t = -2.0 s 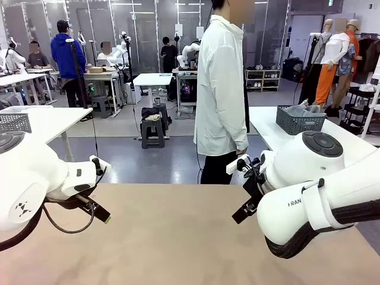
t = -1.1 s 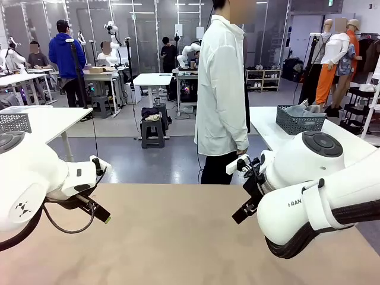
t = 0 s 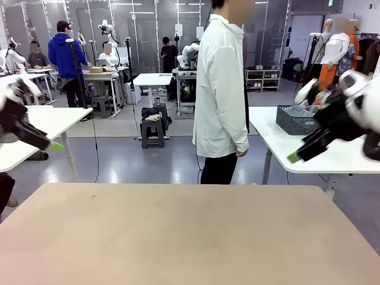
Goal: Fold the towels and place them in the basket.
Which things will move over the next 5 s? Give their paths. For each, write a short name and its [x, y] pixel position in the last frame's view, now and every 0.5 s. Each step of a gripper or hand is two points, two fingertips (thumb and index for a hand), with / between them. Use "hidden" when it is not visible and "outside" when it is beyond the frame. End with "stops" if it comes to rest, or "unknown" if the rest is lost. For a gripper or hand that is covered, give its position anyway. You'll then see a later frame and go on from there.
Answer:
dark gray perforated basket: [300, 120] [300, 120] [300, 120] [300, 120] [300, 120] [300, 120] [298, 112] [294, 94] [303, 77] [304, 79] [304, 106]
blue-gray towel: [301, 113] [301, 113] [301, 113] [301, 113] [301, 113] [301, 113] [299, 105] [294, 91] [294, 96] [294, 112] [294, 112]
light gray towel: [309, 109] [309, 109] [309, 109] [309, 109] [309, 109] [309, 109] [309, 109] hidden hidden [276, 112] hidden
hand on the left: [246, 153]/[241, 157] [249, 155]/[244, 159] [252, 158]/[246, 162] [260, 152]/[255, 157] [277, 135]/[274, 140] [301, 118]/[298, 123] [309, 105]/[309, 113] [306, 85]/[306, 91] [308, 73]/[312, 76] [309, 74]/[314, 77] [305, 100]/[311, 106]
hand on the right: outside outside outside outside outside outside outside outside outside [285, 71]/[288, 71] [288, 93]/[292, 94]
robot's left gripper: [61, 152]/[49, 140] [20, 115]/[14, 102] outside outside outside outside outside outside outside outside outside
robot's right gripper: [301, 145]/[288, 161] [331, 107]/[323, 124] [366, 82]/[363, 101] outside outside outside outside outside outside outside outside

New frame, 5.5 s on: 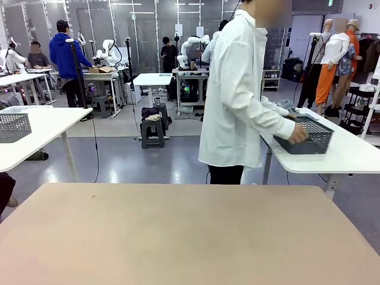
dark gray perforated basket: [303, 134] [321, 138] [338, 141] [349, 143] stops
green towel: hidden hidden hidden [268, 111] [268, 111] [268, 111] [261, 117] [252, 124] [243, 132] [188, 145] [172, 176]
hand on the left: [302, 126]/[309, 134] [280, 138]/[283, 145] [259, 149]/[258, 156] [250, 159]/[245, 165] [262, 154]/[257, 160] [254, 160]/[249, 166] [248, 146]/[244, 152] [242, 128]/[242, 132] [237, 109]/[239, 113] [172, 136]/[172, 140] [145, 151]/[143, 160]
hand on the right: [292, 115]/[296, 117] [292, 117]/[293, 120] [292, 120]/[290, 124] [279, 120]/[275, 125] outside outside outside outside [237, 97]/[242, 101] [209, 105]/[213, 113] [213, 128]/[218, 138]

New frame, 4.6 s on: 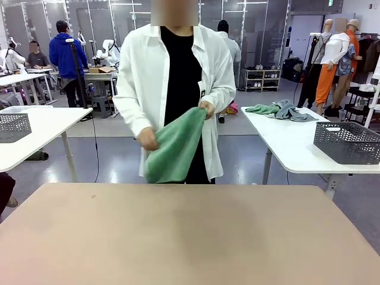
green towel: [175, 148] [171, 183] [168, 218] [169, 252] [171, 240] [174, 237] stops
hand on the left: [156, 143]/[156, 148] [143, 153]/[140, 163] [129, 163]/[125, 177] [131, 206]/[128, 221] [137, 198]/[134, 210] [141, 190]/[138, 199] [144, 181]/[141, 188] [175, 190]/[169, 195] [195, 182]/[189, 186] [227, 163]/[222, 168] [251, 146]/[246, 152]
hand on the right: [202, 107]/[205, 116] [216, 133]/[221, 143] [230, 159]/[237, 169] [220, 211]/[228, 213] [216, 202]/[224, 202] [223, 183]/[229, 183] [236, 154]/[239, 157] [231, 132]/[234, 136] [249, 111]/[249, 116] outside outside
robot's left gripper: outside outside outside outside outside outside outside outside [15, 157]/[36, 135] [14, 179]/[33, 154] [17, 180]/[36, 155]
robot's right gripper: outside outside outside outside outside outside outside [369, 84]/outside [296, 125]/[317, 149] [289, 149]/[305, 173] [287, 149]/[303, 173]

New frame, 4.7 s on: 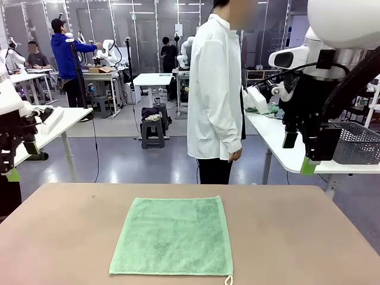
green towel: [262, 109] hidden [259, 103] [264, 114] [270, 118] [282, 111] [305, 106] [288, 130] [282, 130] [284, 129] [285, 129]
hand on the left: [240, 155]/[235, 160] [259, 141]/[254, 147] [274, 82]/[276, 86] [286, 96]/[286, 102] [298, 99]/[297, 105] [308, 85]/[308, 92] [309, 87]/[308, 93] [279, 130]/[278, 136] [272, 131]/[270, 137] [299, 122]/[296, 128] [307, 127]/[302, 133]
hand on the right: outside outside [264, 79]/[267, 83] outside outside [283, 76]/[286, 80] [290, 71]/[293, 75] outside outside outside [271, 116]/[275, 119]
robot's left gripper: [15, 179]/[35, 155] [26, 185]/[43, 160] [64, 233]/[77, 204] [95, 258]/[101, 230] [110, 267]/[114, 237] [115, 279]/[122, 248] [116, 278]/[123, 247] [115, 279]/[123, 248] [116, 280]/[124, 248] [116, 282]/[127, 251] outside/[125, 254]
robot's right gripper: [288, 149]/[305, 172] [280, 154]/[295, 179] [251, 196]/[257, 227] [234, 228]/[235, 261] [225, 244]/[224, 277] [226, 253]/outside [226, 259]/outside stops

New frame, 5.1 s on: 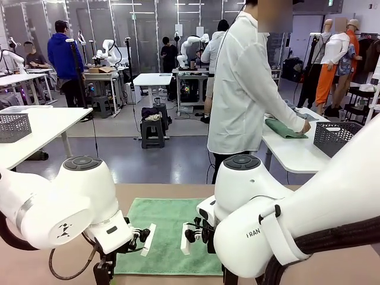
green towel: [285, 129] [284, 129] [278, 131] [276, 123] [277, 121] [277, 126] [278, 130] [277, 129] [279, 130] [288, 133] [299, 147]
hand on the left: [308, 128]/[302, 135] [308, 132]/[308, 137] [294, 130]/[296, 135] [277, 130]/[275, 136] [275, 132]/[271, 138] [270, 134]/[267, 140] [272, 131]/[268, 137] [281, 128]/[277, 135] [287, 129]/[284, 135] [298, 125]/[294, 132] [317, 143]/[312, 150]
hand on the right: [271, 116]/[275, 119] [270, 116]/[273, 119] outside [270, 105]/[274, 107] [277, 106]/[280, 110] [280, 119]/[286, 122] [279, 124]/[284, 127] outside outside outside outside
robot's left gripper: outside/[123, 255] [109, 284]/[120, 254] [109, 284]/[119, 257] [111, 281]/[118, 262] [112, 279]/[118, 262] [113, 278]/[117, 263] [115, 271]/[115, 269] [114, 269]/[115, 267] [114, 268]/[114, 267] [114, 268]/[114, 267] [116, 248]/[116, 247]
robot's right gripper: [225, 260]/outside [227, 261]/outside [229, 264]/outside [229, 269]/outside [229, 271]/outside [229, 273]/[230, 284] [230, 276]/[230, 276] [230, 276]/[230, 278] [232, 275]/[233, 277] [232, 274]/[232, 277] [230, 255]/[230, 257]

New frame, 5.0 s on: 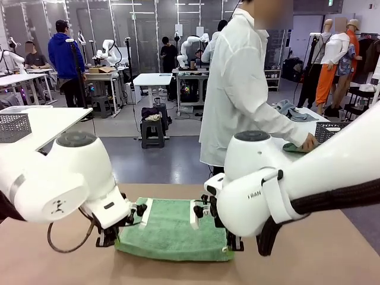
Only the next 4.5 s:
green towel: [175, 230] [175, 223] [175, 221] [175, 217] [174, 211] [175, 208] [175, 207] [175, 209] stops
green towel: [299, 147] hidden [308, 156] stops
light gray towel: [276, 112] [276, 112] [276, 112] hidden hidden hidden [275, 86] [271, 74] hidden hidden
hand on the right: outside outside outside outside outside outside [273, 68]/[276, 70] [265, 53]/[270, 54] outside outside
robot's left gripper: [116, 248]/[116, 247] [117, 215]/[117, 214] [121, 208]/[121, 207] [122, 207]/[122, 206] [124, 189]/[125, 188] [130, 184]/[130, 183] [132, 185]/[132, 185] [132, 191]/[133, 186] [128, 187]/[130, 173] [124, 176]/[129, 156]
robot's right gripper: [230, 255]/[230, 257] [229, 220]/[229, 222] [226, 209]/[226, 211] [224, 209]/[224, 211] [224, 194]/[224, 195] [223, 189]/[223, 190] [223, 193]/[223, 194] [222, 191]/[222, 198] [224, 180]/[226, 195] [226, 165]/[228, 185]

